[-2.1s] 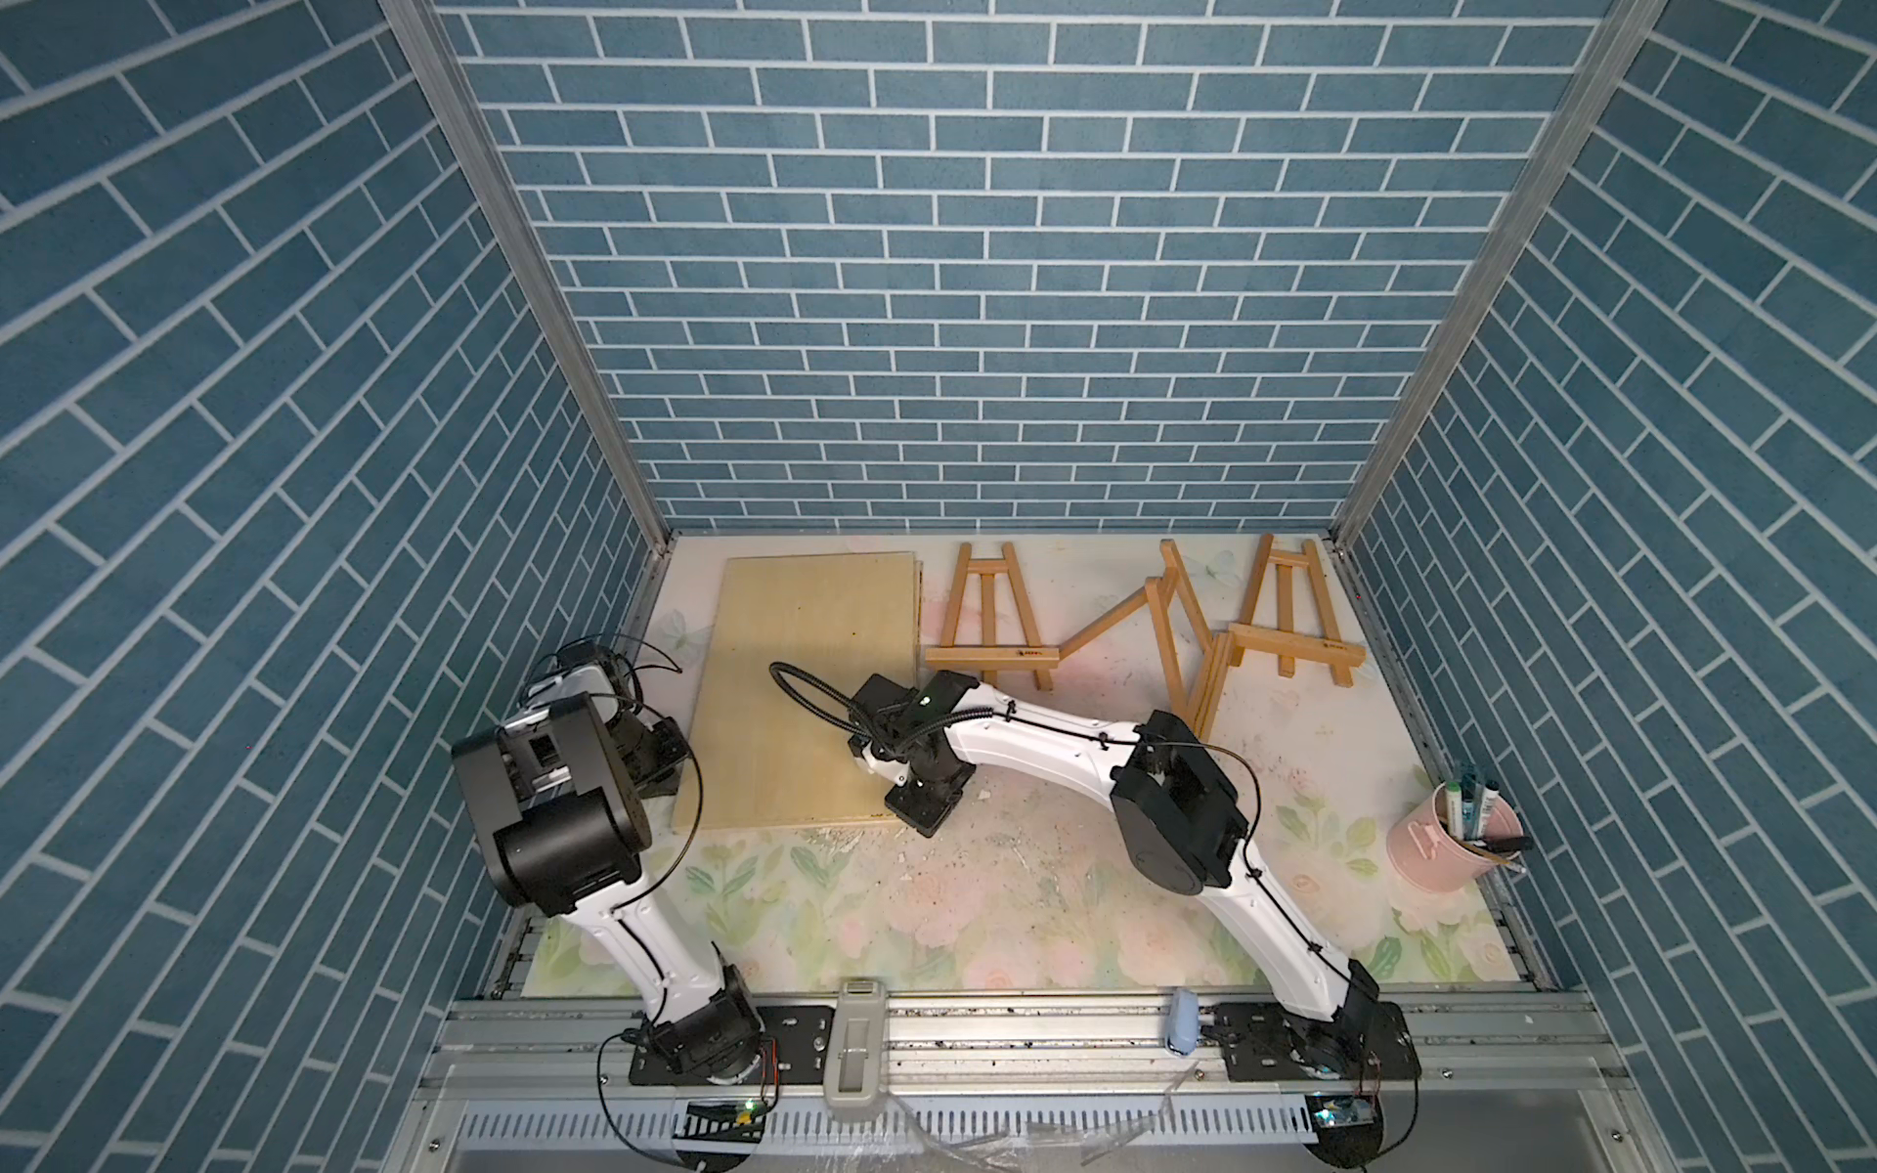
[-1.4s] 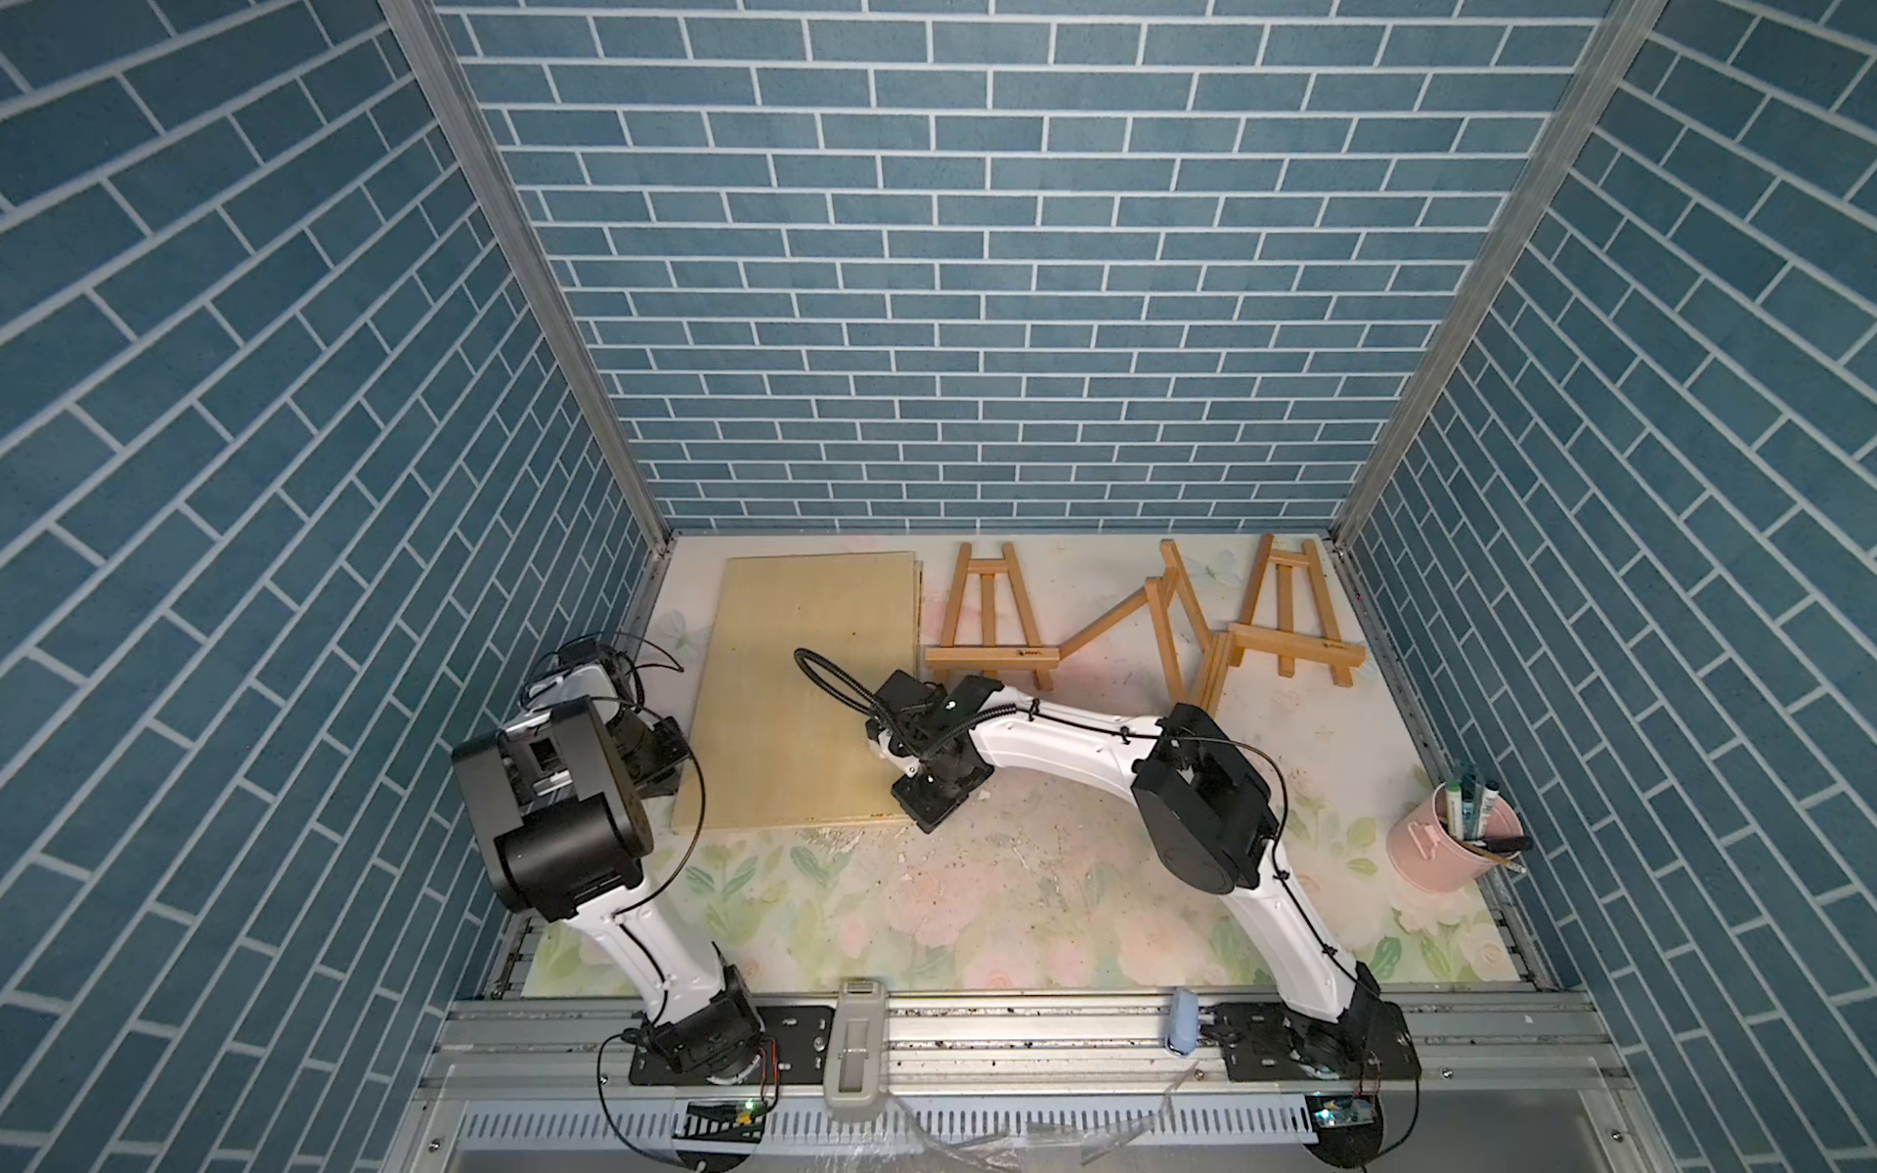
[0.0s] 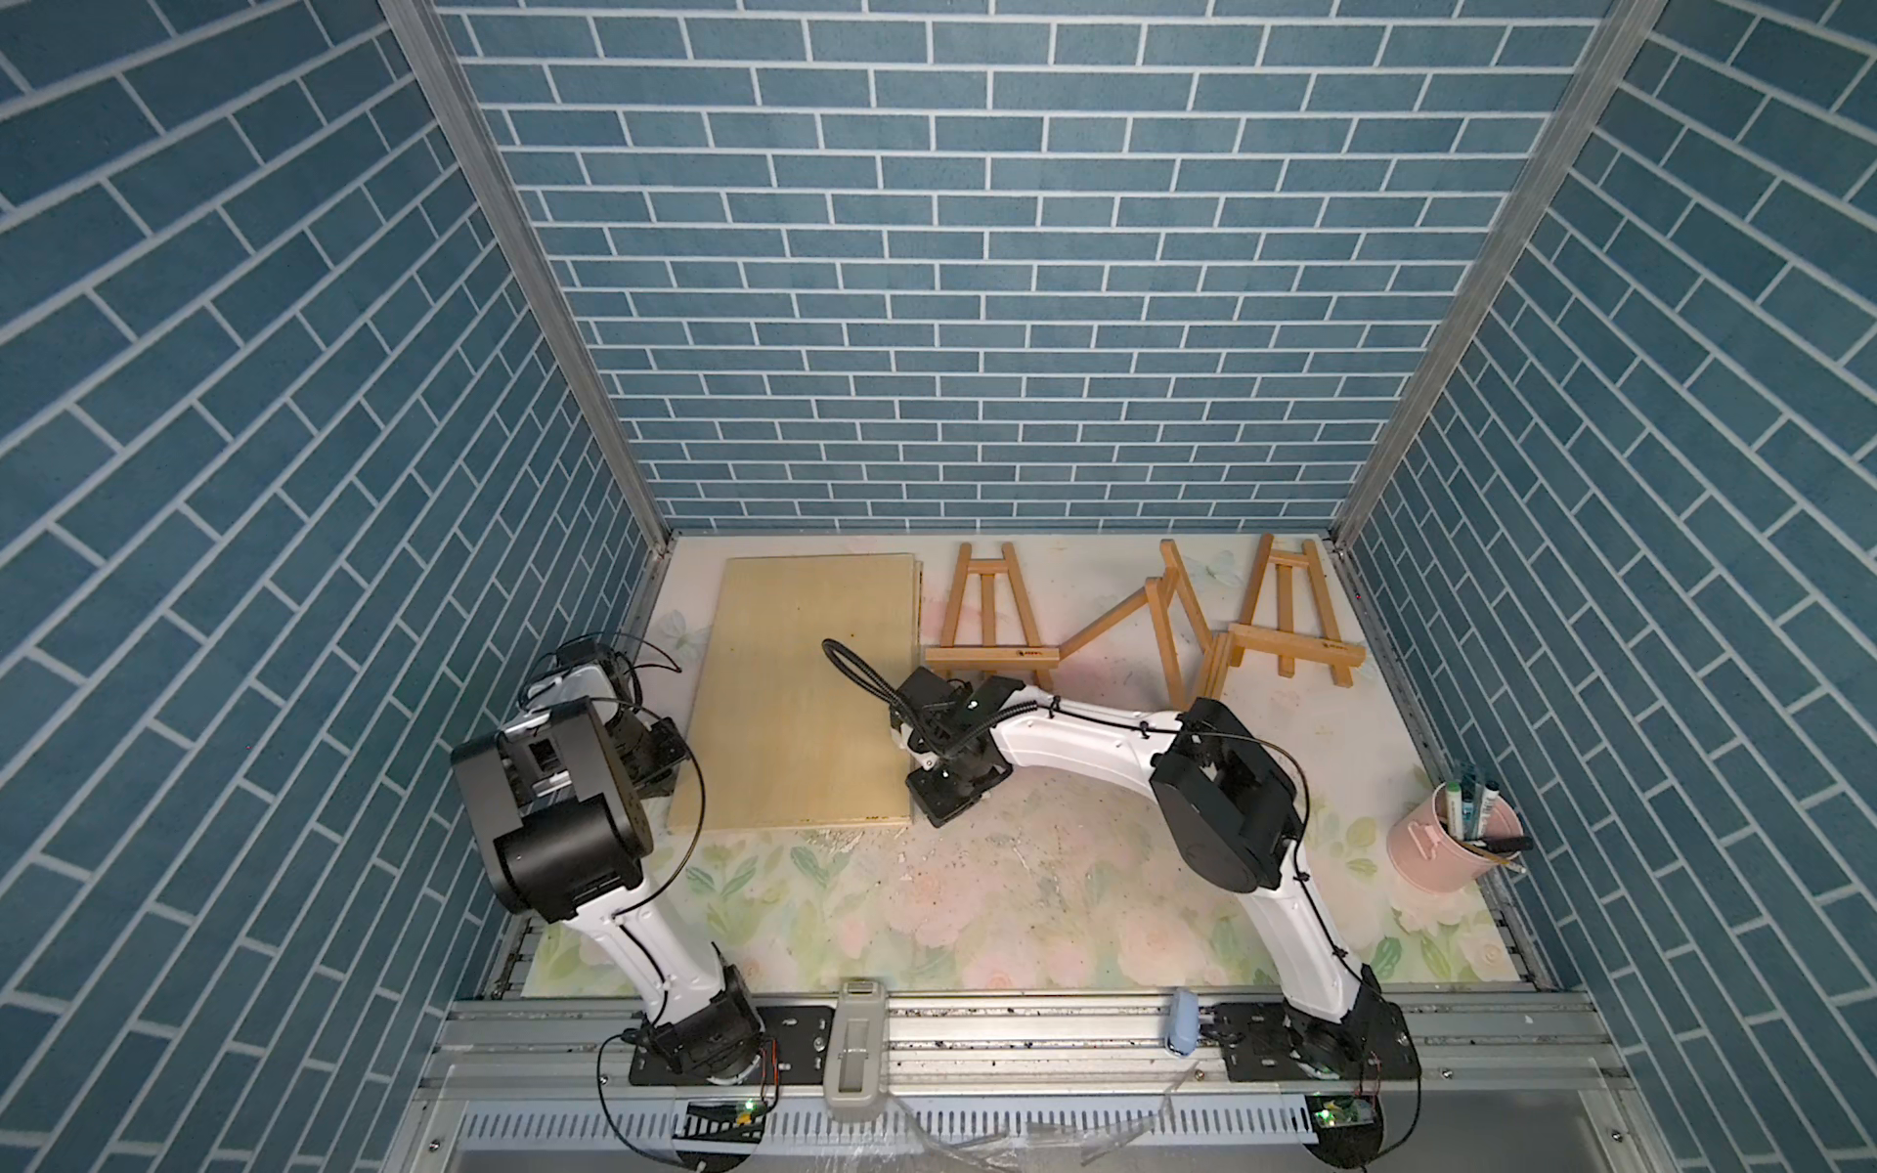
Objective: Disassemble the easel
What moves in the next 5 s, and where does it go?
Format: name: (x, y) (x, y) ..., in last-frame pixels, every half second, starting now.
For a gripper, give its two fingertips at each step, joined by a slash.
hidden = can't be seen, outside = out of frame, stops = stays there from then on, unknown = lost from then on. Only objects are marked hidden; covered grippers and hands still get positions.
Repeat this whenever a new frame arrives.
left gripper: (677, 765)/(672, 786) (668, 735)/(662, 756) (650, 663)/(642, 683) (669, 620)/(660, 640) (682, 623)/(673, 643) (694, 612)/(685, 629) (716, 592)/(707, 609) (725, 579)/(716, 597) (729, 574)/(720, 591) stops
right gripper: (915, 798)/(935, 821) (993, 748)/(1010, 771) (1017, 695)/(1030, 719) (1052, 647)/(1063, 670) (1082, 630)/(1093, 650) (1079, 626)/(1091, 647) (1079, 620)/(1089, 641) (1077, 611)/(1086, 632) (1070, 599)/(1078, 619) stops

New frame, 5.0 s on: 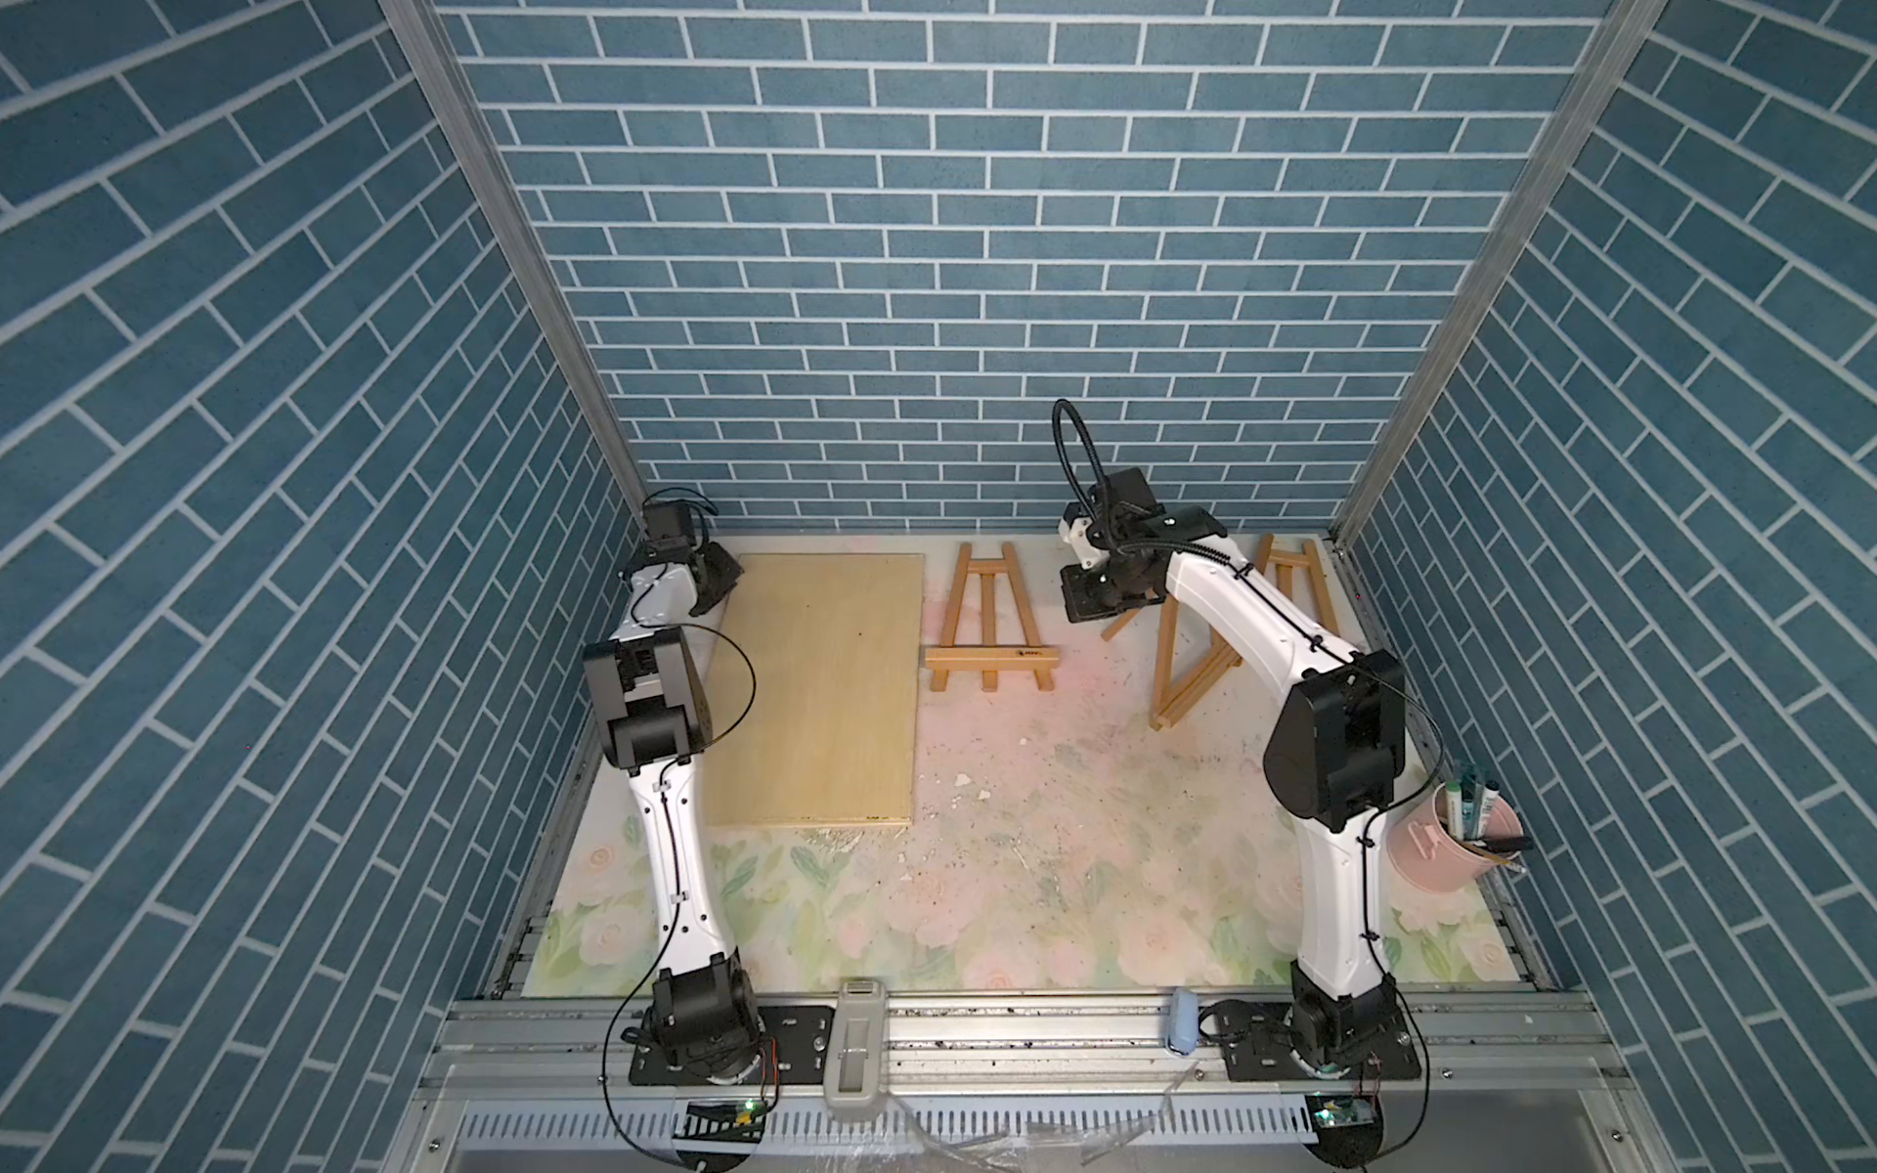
left gripper: (739, 566)/(730, 584) (748, 546)/(738, 564) (758, 526)/(745, 544) (806, 525)/(790, 543) (936, 563)/(919, 580) (971, 566)/(954, 584) (956, 560)/(938, 578) (951, 550)/(934, 568) (971, 553)/(954, 571) (967, 554)/(950, 572) (931, 551)/(913, 568)
right gripper: (1065, 601)/(1073, 622) (1098, 561)/(1111, 586) (1132, 522)/(1149, 550) (1190, 521)/(1209, 550) (1249, 603)/(1265, 627) (1228, 607)/(1244, 630) (1200, 595)/(1214, 616) (1200, 590)/(1214, 611) (1204, 582)/(1219, 608) (1238, 625)/(1255, 647) (1224, 634)/(1241, 652)

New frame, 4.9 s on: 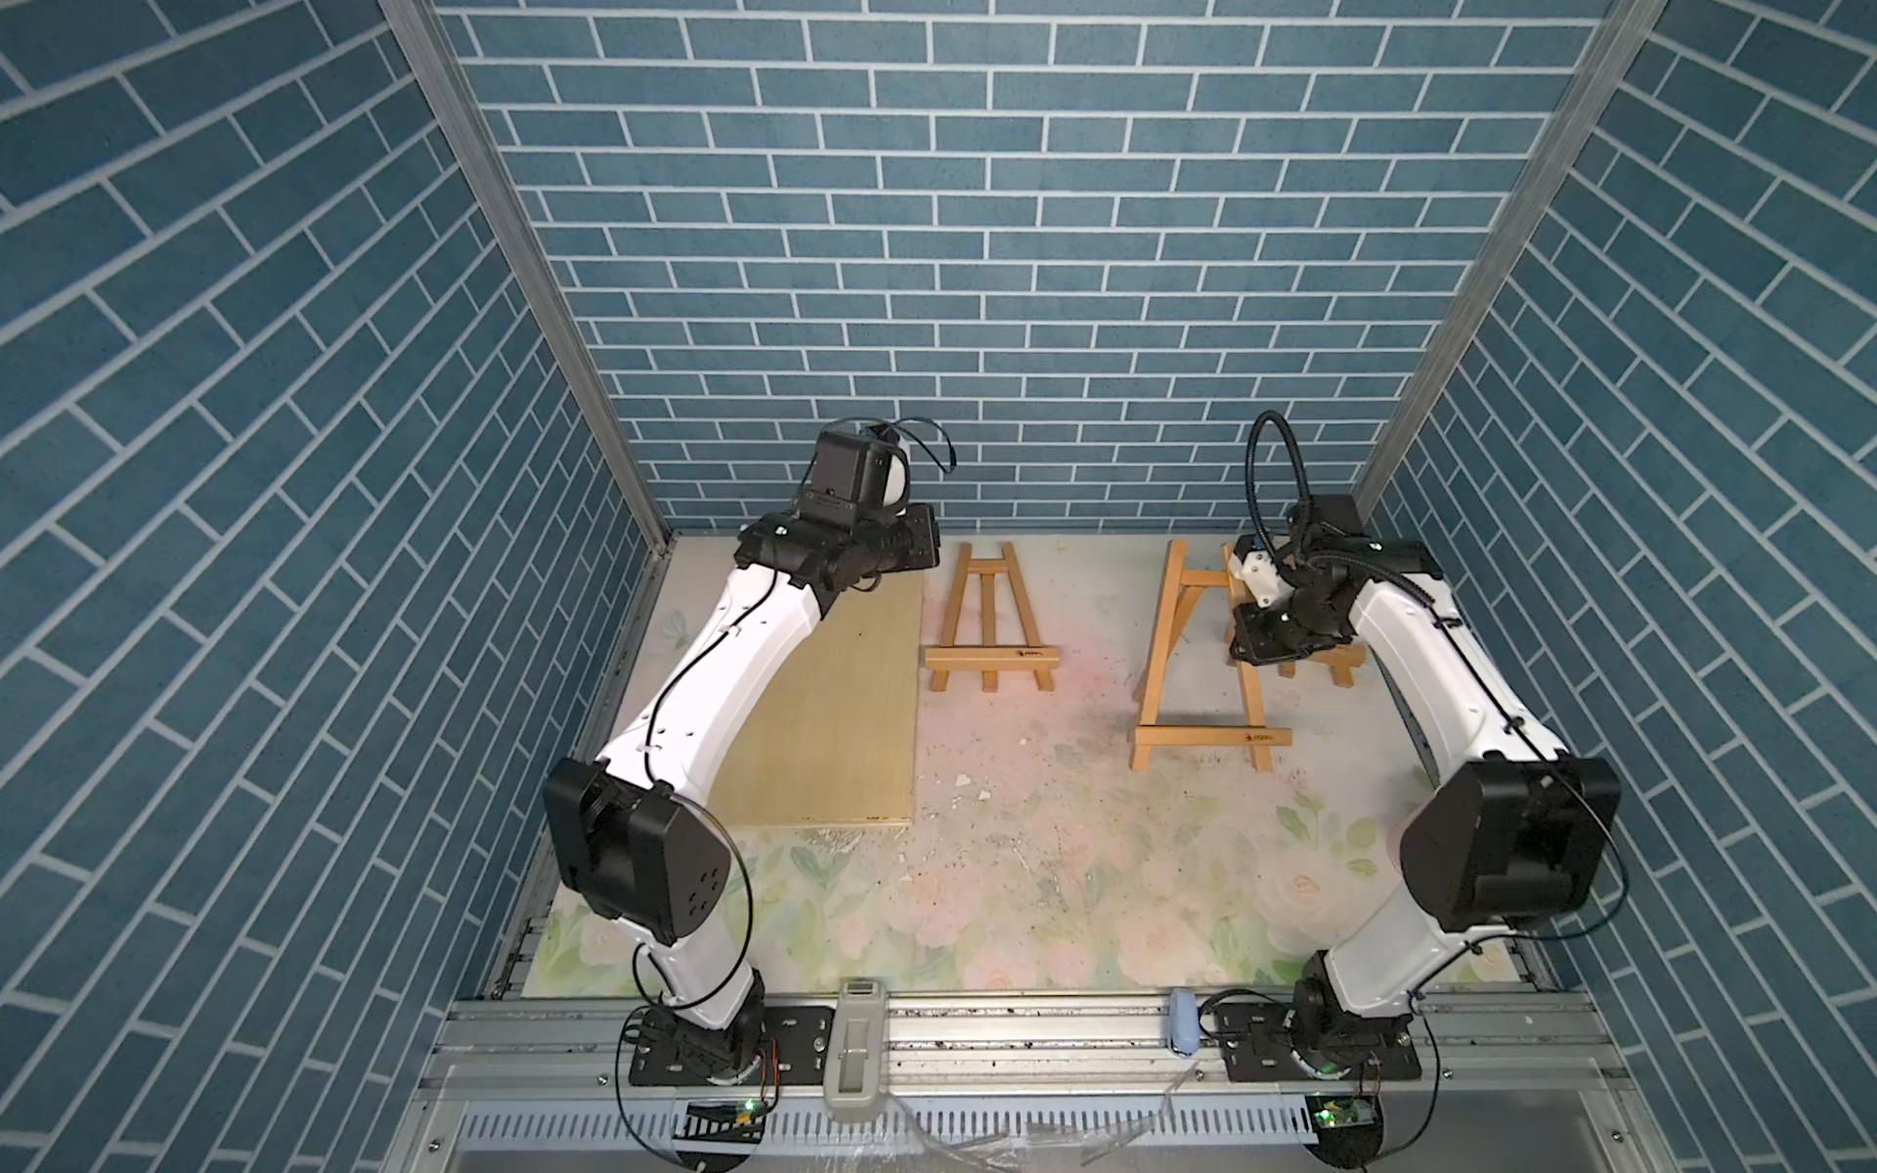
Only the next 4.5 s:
small wooden easel: (1202, 660) (1173, 625) (1158, 619) stops
left gripper: (938, 548)/(921, 566) (900, 560)/(883, 578) (886, 566)/(868, 584) (879, 578)/(861, 595) (842, 602)/(825, 620) (789, 683)/(806, 688) (772, 717)/(800, 717) stops
right gripper: (1232, 642)/(1249, 660) (1191, 601)/(1208, 619) (1167, 595)/(1185, 613) (1160, 595)/(1180, 613) (1193, 567)/(1207, 587) (1251, 648)/(1264, 636) (1271, 701)/(1285, 676) (1271, 729)/(1285, 702) (1261, 731)/(1275, 705) (1249, 726)/(1263, 699)

